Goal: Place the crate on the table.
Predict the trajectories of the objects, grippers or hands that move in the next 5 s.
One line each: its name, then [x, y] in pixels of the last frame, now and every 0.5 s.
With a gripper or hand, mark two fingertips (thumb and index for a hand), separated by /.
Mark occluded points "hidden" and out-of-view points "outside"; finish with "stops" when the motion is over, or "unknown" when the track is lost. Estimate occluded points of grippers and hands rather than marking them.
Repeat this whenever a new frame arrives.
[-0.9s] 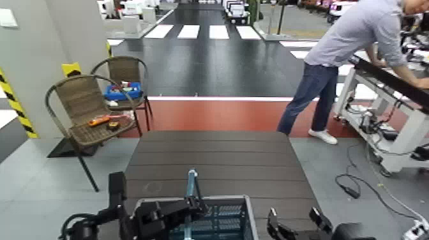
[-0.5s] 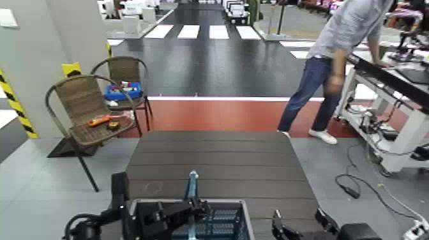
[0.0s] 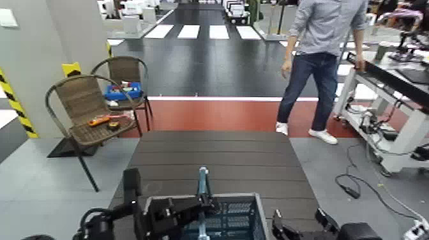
blue plastic crate with handle: [203, 232] [206, 220] [219, 206] [216, 201] stops
human hand on the left: [289, 72]/[285, 78] [282, 70]/[278, 77] [240, 40]/[232, 48] [227, 12]/[214, 19] [204, 54]/[200, 64] [196, 67]/[192, 76] [204, 69]/[200, 76] [231, 71]/[228, 78] [222, 77]/[219, 85] [241, 82]/[239, 89] [318, 81]/[318, 88]
human hand on the right: [355, 66]/[360, 72] [351, 63]/[355, 70] [347, 60]/[350, 67] [337, 61]/[339, 69] [304, 62]/[305, 70] [294, 64]/[297, 72] [301, 66]/[305, 73] [319, 67]/[325, 74] [305, 68]/[308, 76] [292, 68]/[293, 76] outside
robot's left gripper: [217, 204]/[217, 203] [226, 189]/[226, 189] [235, 174]/[235, 174] [234, 164]/[234, 164] [229, 164]/[229, 163] [228, 171]/[228, 170] [223, 176]/[226, 167] [211, 175]/[216, 161] [181, 162]/[194, 154] [127, 171]/[155, 167] [102, 209]/[138, 208]

